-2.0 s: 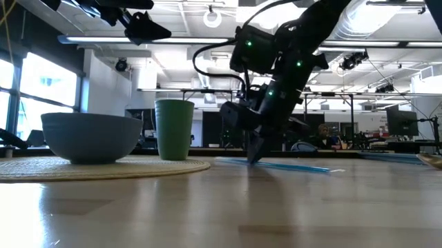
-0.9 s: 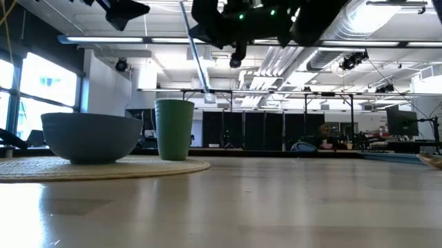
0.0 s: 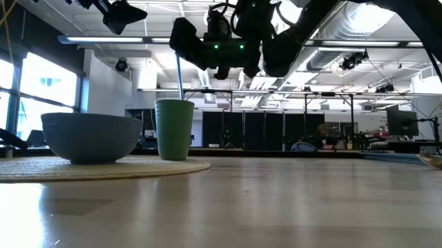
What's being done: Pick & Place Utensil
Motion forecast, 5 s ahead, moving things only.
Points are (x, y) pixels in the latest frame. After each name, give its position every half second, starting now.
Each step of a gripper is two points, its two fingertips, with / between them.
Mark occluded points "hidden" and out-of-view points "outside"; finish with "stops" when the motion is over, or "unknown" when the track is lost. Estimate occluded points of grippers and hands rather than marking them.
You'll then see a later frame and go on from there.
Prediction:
blue straw: (182, 101) (168, 109) stops
copper spoon: (433, 161) (433, 161) (433, 161) (433, 161) (433, 161) (433, 161) (432, 161) (417, 165) (404, 167) (399, 167) (393, 167)
robot's right gripper: (178, 51)/(179, 52) (174, 43)/(181, 45) (239, 56)/(244, 59) (393, 91)/(395, 89) outside outside outside (429, 172)/(428, 171) (374, 162)/(371, 161) (371, 176)/(368, 173) (369, 174)/(368, 171)

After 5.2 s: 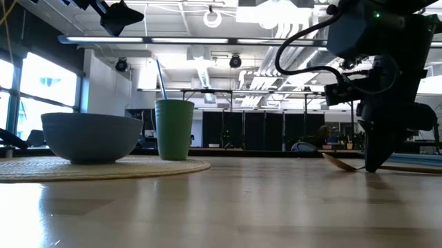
copper spoon: (391, 167) (345, 163) (300, 158) (276, 163) (273, 167) (274, 167) (274, 159) (255, 131) (219, 86) (195, 51) (188, 23)
robot's left gripper: (142, 18)/outside (142, 18)/outside (142, 17)/outside (142, 18)/outside (142, 18)/outside (142, 18)/outside (142, 18)/outside (154, 15)/outside (149, 27)/outside (161, 53)/(146, 2) (182, 65)/(177, 12)
robot's right gripper: (370, 174)/(369, 172) (343, 163)/(343, 163) (270, 150)/(269, 150) (246, 168)/(246, 167) (242, 170)/(242, 169) (240, 178)/(241, 177) (240, 168)/(241, 168) (227, 135)/(227, 135) (197, 85)/(197, 85) (171, 40)/(170, 40) (172, 14)/(171, 13)

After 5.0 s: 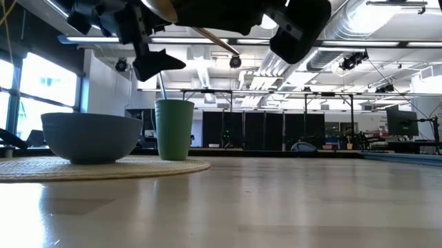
copper spoon: (188, 23) (188, 14) (193, 12) (203, 11) (198, 15) (192, 28) (184, 46) (176, 65) (142, 58) (110, 63) (103, 93)
robot's left gripper: (182, 65)/(177, 12) (194, 68)/(195, 13) (194, 67)/(204, 14) (210, 69)/(220, 13) (213, 69)/(224, 15) (217, 62)/(227, 23) (221, 46)/(224, 32) (223, 35)/(223, 33) (202, 24)/(202, 24) (144, 26)/(144, 26) (124, 62)/(124, 62)
robot's right gripper: (172, 14)/(171, 13) (173, 9)/(172, 7) outside (190, 7)/(189, 6) (189, 26)/(188, 25) (185, 31)/(184, 30) (182, 34)/(181, 33) (180, 34)/(176, 29) (168, 32)/(162, 23) (173, 44)/(170, 40) (181, 61)/(179, 59)

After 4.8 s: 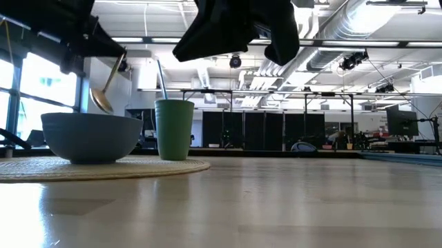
copper spoon: (107, 86) (96, 104) (89, 122) (87, 129) (87, 131) (88, 132) stops
robot's left gripper: (127, 52)/(127, 52) (119, 75)/(119, 74) (113, 95)/(113, 94) (112, 102)/(113, 101) (111, 103)/(112, 102) (110, 103)/(112, 102) (109, 106)/(113, 103) (114, 89)/(119, 84) (113, 75)/(117, 70) stops
robot's right gripper: (178, 56)/(176, 54) (180, 60)/(179, 59) (183, 64)/(182, 63) (183, 64)/(183, 63) (184, 64)/(183, 64) (188, 70)/(187, 69) (188, 70)/(187, 69) (197, 75)/(195, 73) (287, 99)/(286, 100) outside outside

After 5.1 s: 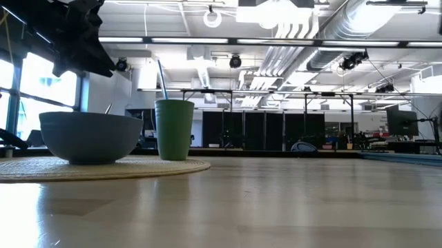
copper fork: hidden hidden hidden hidden (354, 141) (288, 152) (277, 164) (269, 169) (264, 169) (265, 168) (267, 167)
robot's left gripper: (112, 74)/(116, 69) (112, 74)/(115, 69) (113, 73)/(116, 67) (113, 72)/(115, 66) (114, 71)/(117, 65) (114, 71)/(117, 65) (114, 71)/(116, 65) (114, 72)/(117, 66) (120, 72)/(124, 67) (124, 70)/(128, 65) (126, 73)/(130, 68)
robot's right gripper: outside outside outside outside (390, 127)/(390, 128) (265, 146)/(265, 146) (253, 161)/(254, 161) (245, 173)/(247, 171) (238, 173)/(239, 173) (253, 153)/(254, 153) (252, 162)/(256, 163)

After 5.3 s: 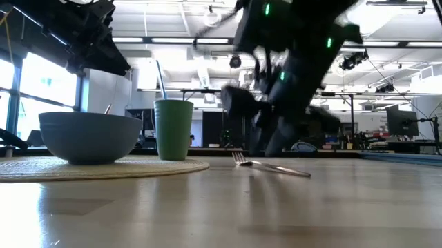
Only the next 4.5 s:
copper fork: (269, 166) (267, 166) (266, 165) (257, 166) (257, 166) (253, 166) (237, 166) stops
robot's left gripper: (126, 73)/(130, 69) (150, 62)/(152, 55) (155, 62)/(157, 56) (152, 65)/(153, 58) (149, 70)/(151, 63) (150, 70)/(151, 63) (153, 77)/(155, 70) (177, 64)/(179, 56) (213, 73)/(221, 63) (233, 119)/(256, 107)
robot's right gripper: (253, 155)/(265, 156) (290, 158)/(294, 153) (290, 174)/(292, 169) (265, 166)/(268, 163) (261, 168)/(263, 166) (276, 179)/(274, 176) (239, 176)/(240, 173) (250, 117)/(252, 116) (302, 70)/(303, 70) (321, 60)/(319, 61)

